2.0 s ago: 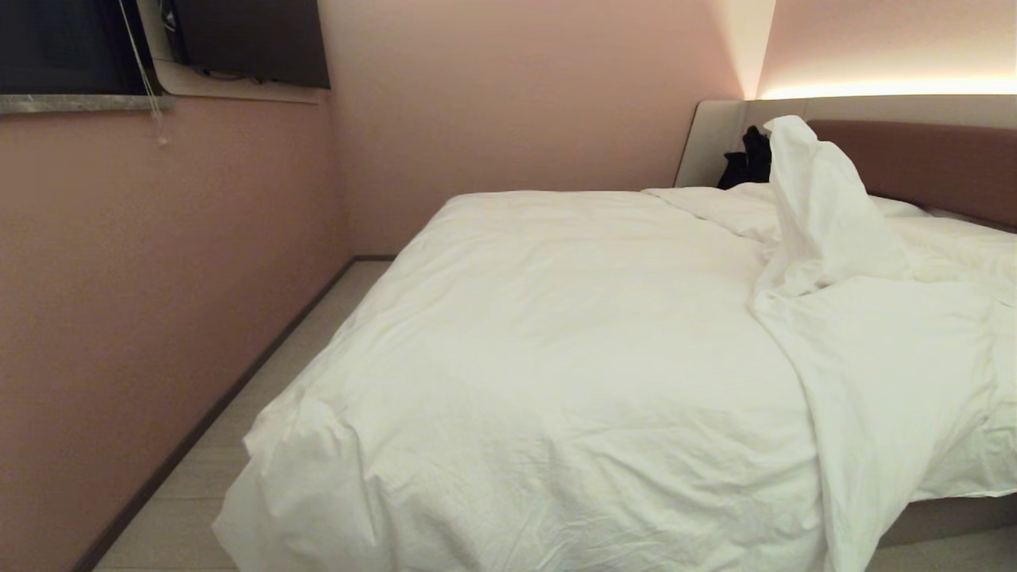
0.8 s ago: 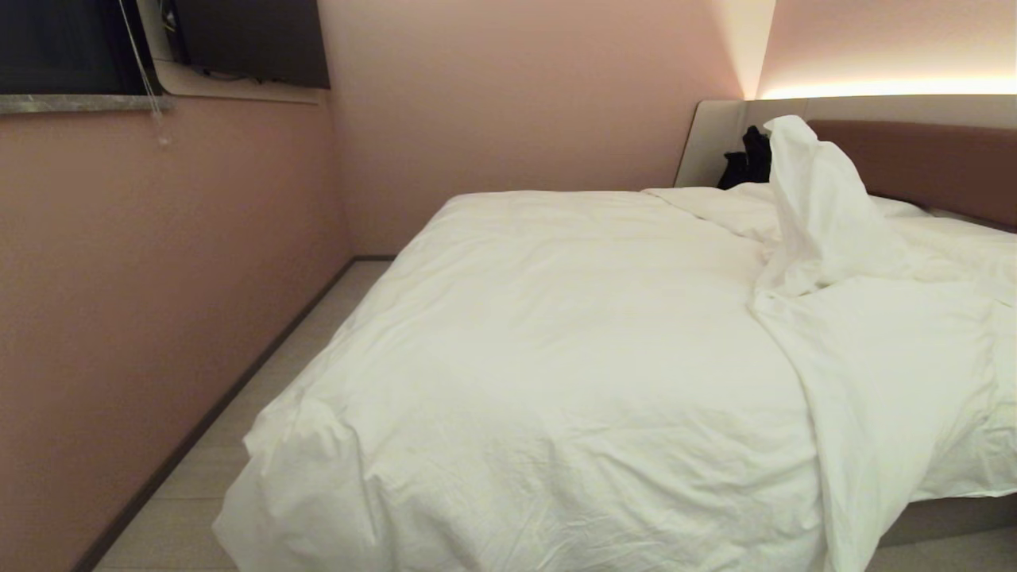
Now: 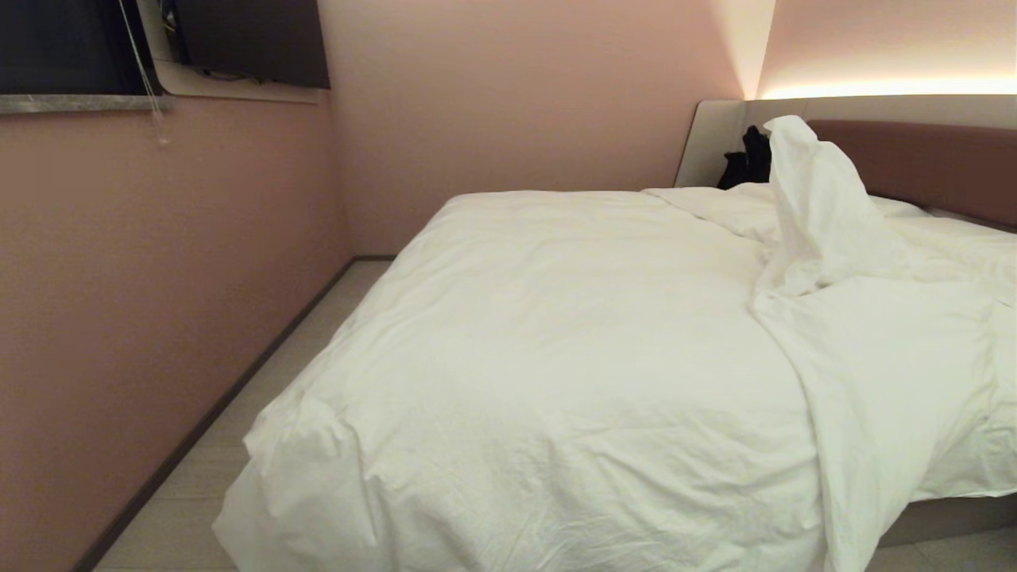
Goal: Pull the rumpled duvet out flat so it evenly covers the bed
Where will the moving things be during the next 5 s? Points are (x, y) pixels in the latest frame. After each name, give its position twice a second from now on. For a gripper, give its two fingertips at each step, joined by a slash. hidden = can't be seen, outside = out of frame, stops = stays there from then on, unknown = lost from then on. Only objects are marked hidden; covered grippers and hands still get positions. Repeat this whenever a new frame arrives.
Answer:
white duvet: (610, 381) (605, 381) (572, 381) (525, 383) (478, 384) (435, 385) (395, 386) (362, 386) (334, 386) stops

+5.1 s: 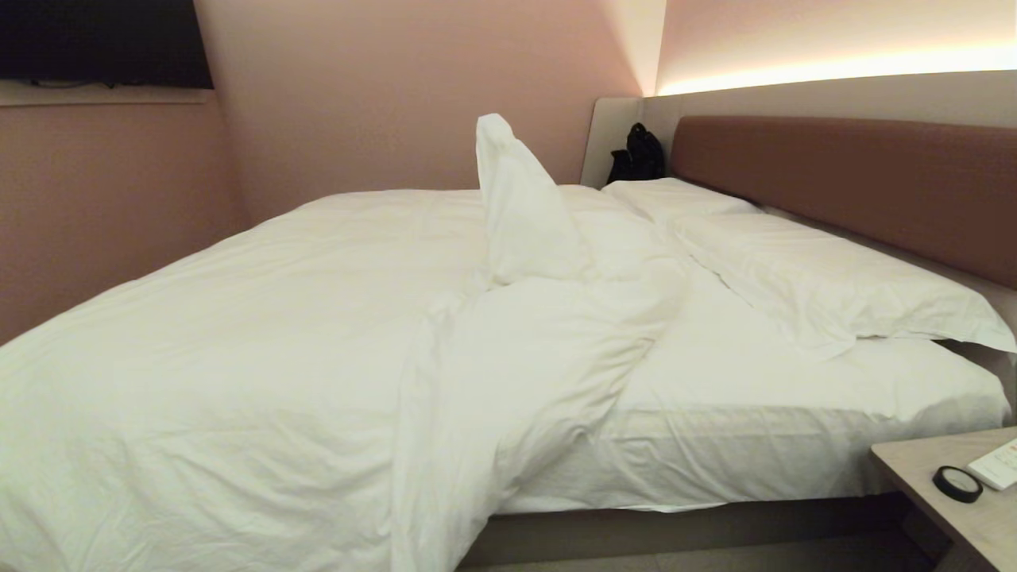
white duvet: (331, 386) (331, 386) (331, 386) (319, 385) (303, 383) stops

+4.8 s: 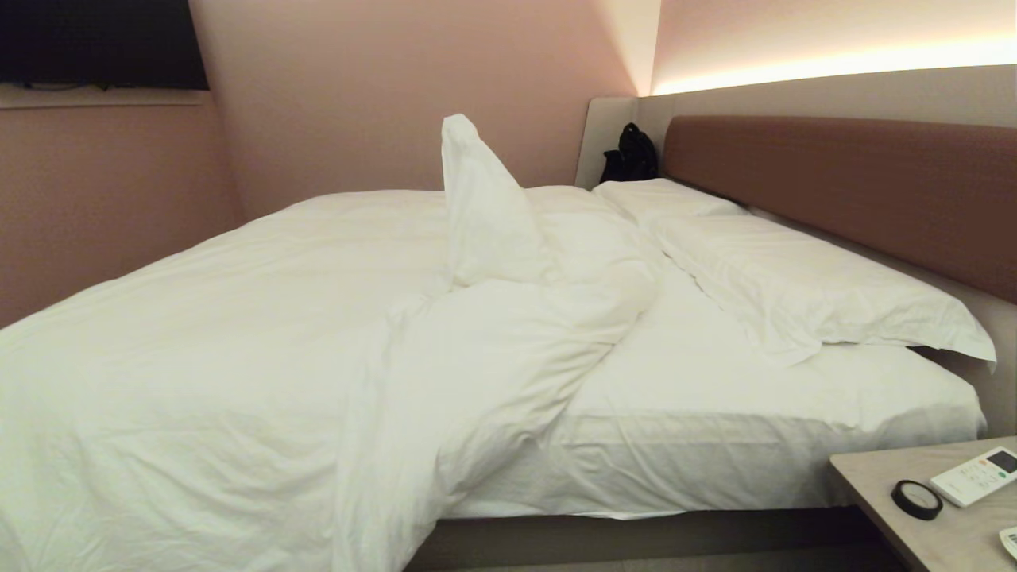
robot's left gripper: outside outside outside outside (165, 310)/(167, 309) (351, 284)/(352, 283) (402, 337)/(403, 337) (408, 345)/(409, 345) (406, 351)/(407, 351) (398, 350)/(409, 350) (372, 349)/(403, 343)

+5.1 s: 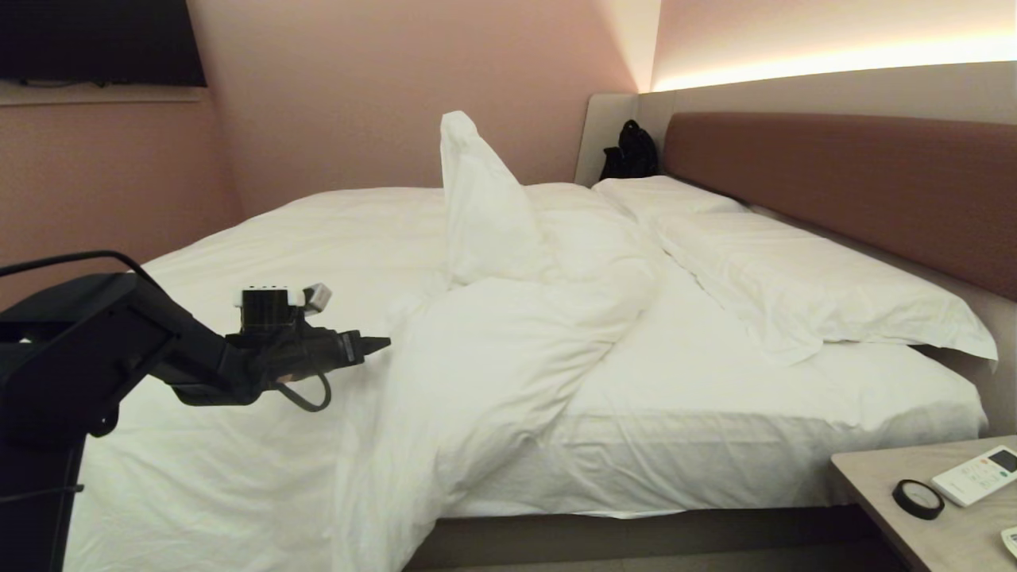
robot's left gripper: (362, 352)/(396, 345) (341, 356)/(383, 350) (347, 359)/(390, 353) (366, 358)/(409, 354) (390, 350)/(431, 342) (397, 350)/(437, 340) (421, 358)/(462, 352) (435, 368)/(477, 364) (434, 371)/(478, 368) stops

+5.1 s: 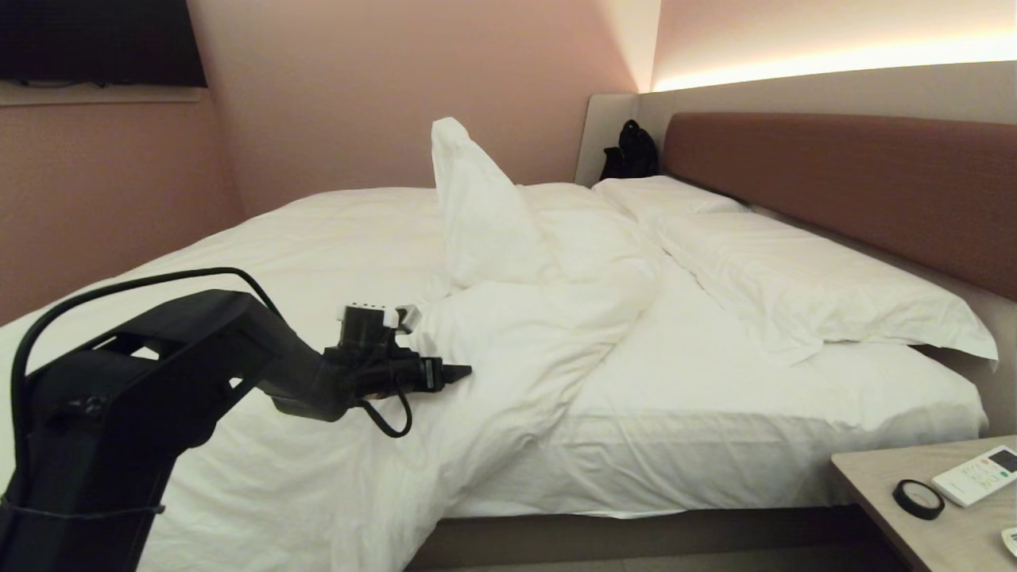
white duvet: (307, 383) (307, 383) (307, 383) (305, 384) (307, 386) (314, 388) (320, 391) (322, 391) stops
robot's left gripper: (434, 375)/(479, 376) (445, 376)/(471, 377) (458, 377)/(460, 377) (476, 381)/(478, 381) (525, 410)/(527, 410) (565, 489)/(567, 490) (592, 543)/(595, 544) (592, 550)/(594, 552) (588, 555)/(590, 556) (567, 567)/outside (551, 539)/outside

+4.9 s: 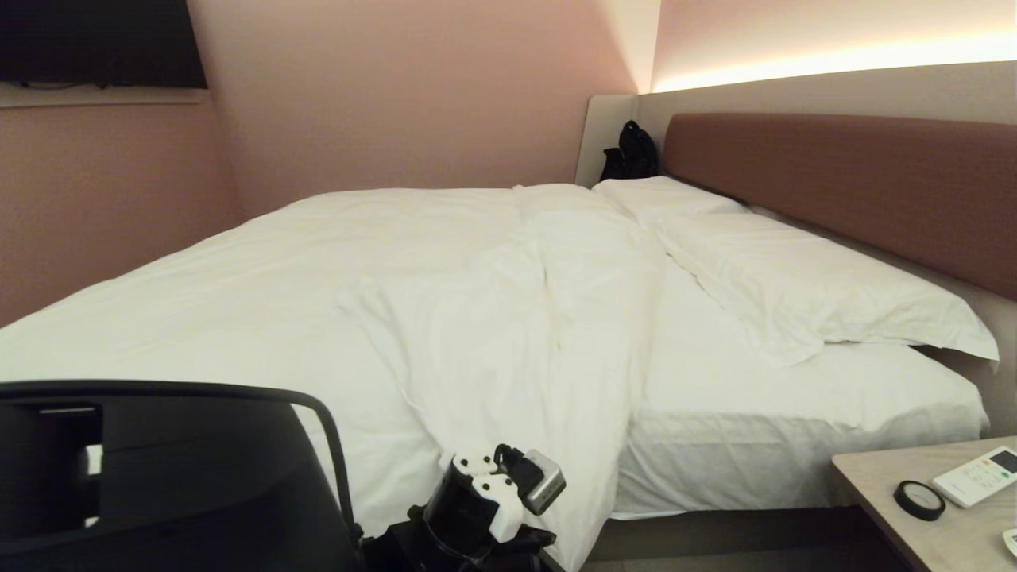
robot's left gripper: (555, 543)/outside (511, 464)/(567, 496) (437, 333)/(495, 338) (399, 273)/(425, 268) (407, 283)/(409, 282) (402, 298)/(404, 297) (400, 319)/(402, 318) (400, 326)/(402, 325) (380, 349)/(412, 334) (398, 367)/(440, 340) (416, 369)/(463, 342)

